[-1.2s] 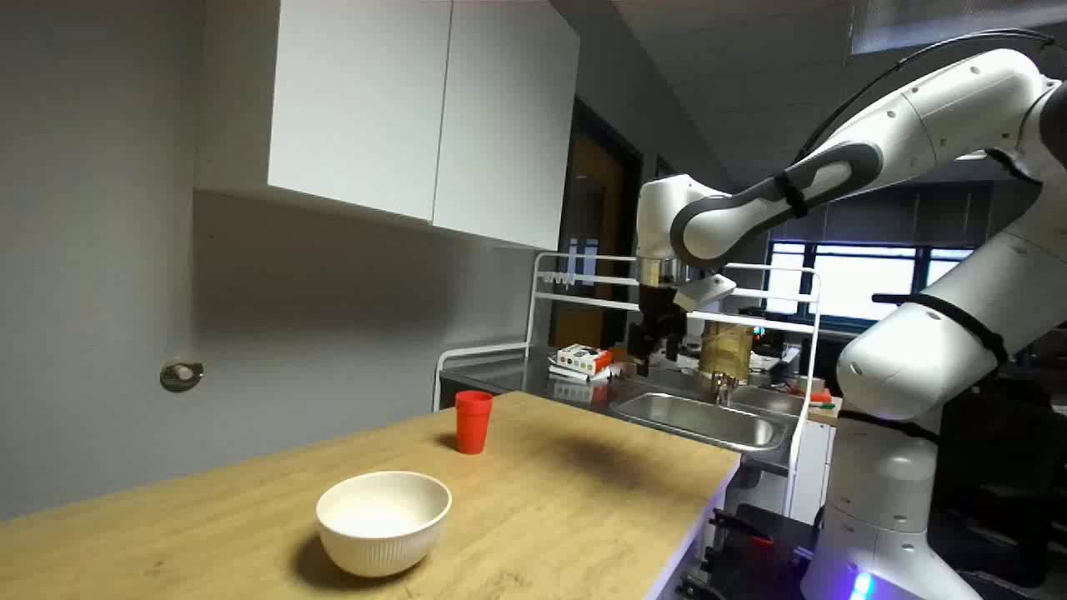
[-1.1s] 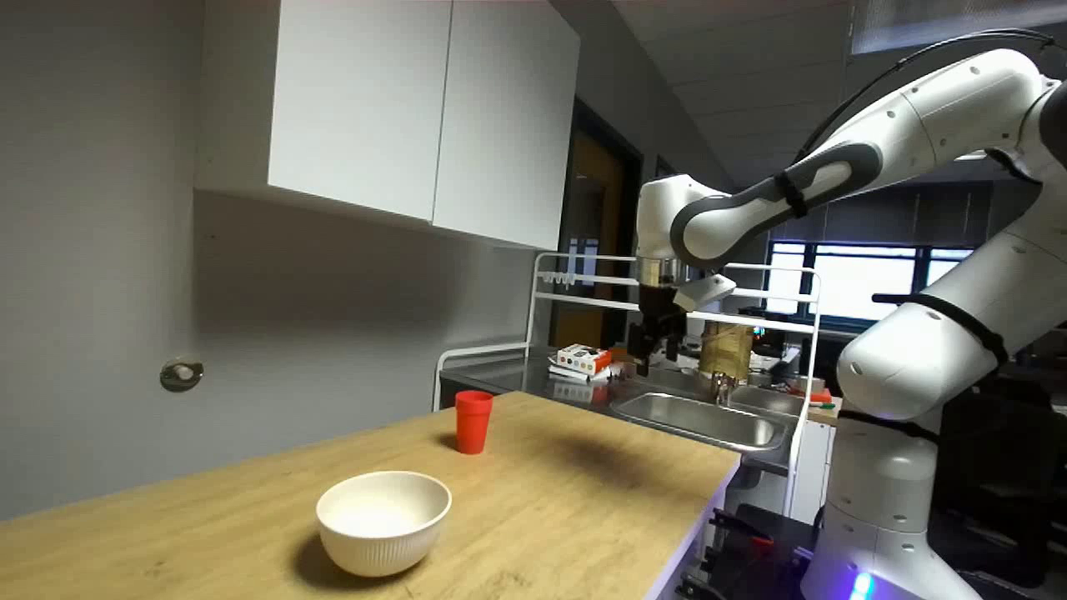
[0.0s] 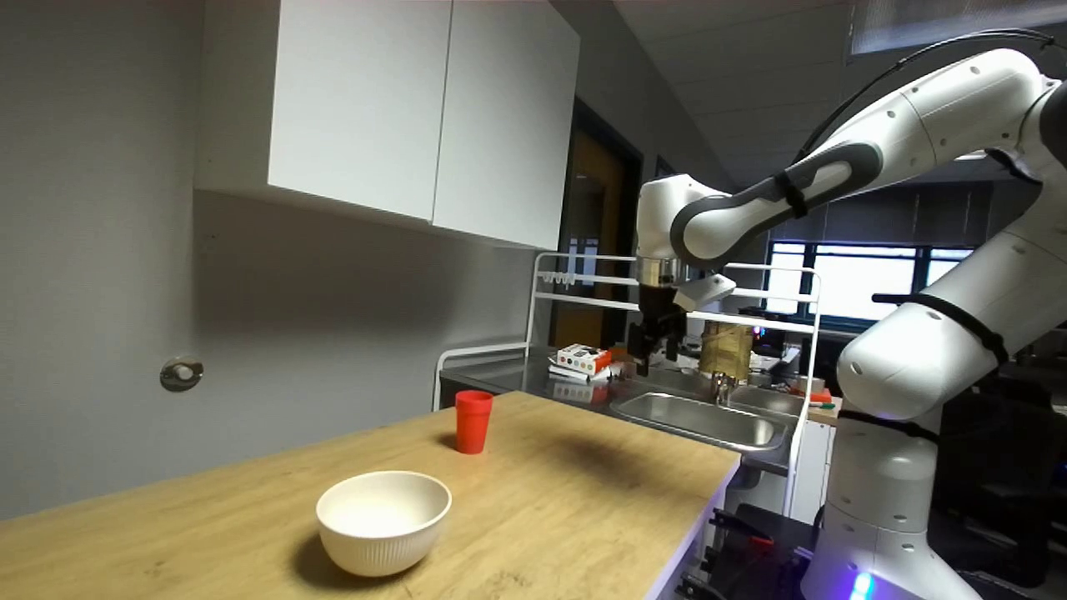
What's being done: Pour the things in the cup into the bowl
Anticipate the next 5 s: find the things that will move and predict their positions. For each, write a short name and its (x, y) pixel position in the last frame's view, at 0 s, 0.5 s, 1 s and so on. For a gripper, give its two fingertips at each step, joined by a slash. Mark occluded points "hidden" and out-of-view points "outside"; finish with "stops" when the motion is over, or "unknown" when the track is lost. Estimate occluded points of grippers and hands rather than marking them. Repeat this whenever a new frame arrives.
gripper: (669, 357)/(642, 372) (669, 357)/(642, 372) (669, 359)/(642, 374) (656, 358)/(628, 372) (613, 348)/(584, 359) (559, 346)/(527, 353) (525, 362)/(491, 367) (515, 382)/(480, 386) (515, 401)/(487, 405) (507, 404)/(499, 405) (494, 395)/(492, 395)

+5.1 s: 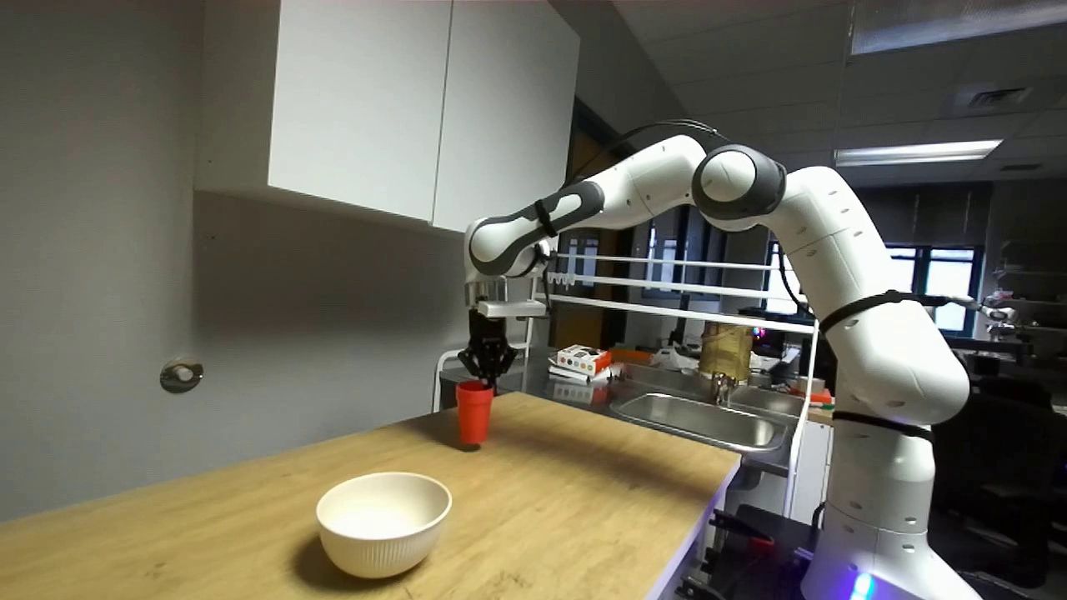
red plastic cup: (473, 413) (466, 402) (461, 406) (466, 414) (464, 414) (462, 415) hidden hidden hidden (365, 380) (361, 364)
gripper: (492, 393)/(490, 393) (486, 379)/(484, 379) (474, 380)/(472, 381) (484, 389)/(482, 391) (479, 398)/(478, 402) (468, 383)/(467, 388) (453, 415)/(453, 420) (432, 417)/(431, 422) (408, 389)/(407, 393) (384, 357)/(383, 361) (386, 342)/(385, 346)

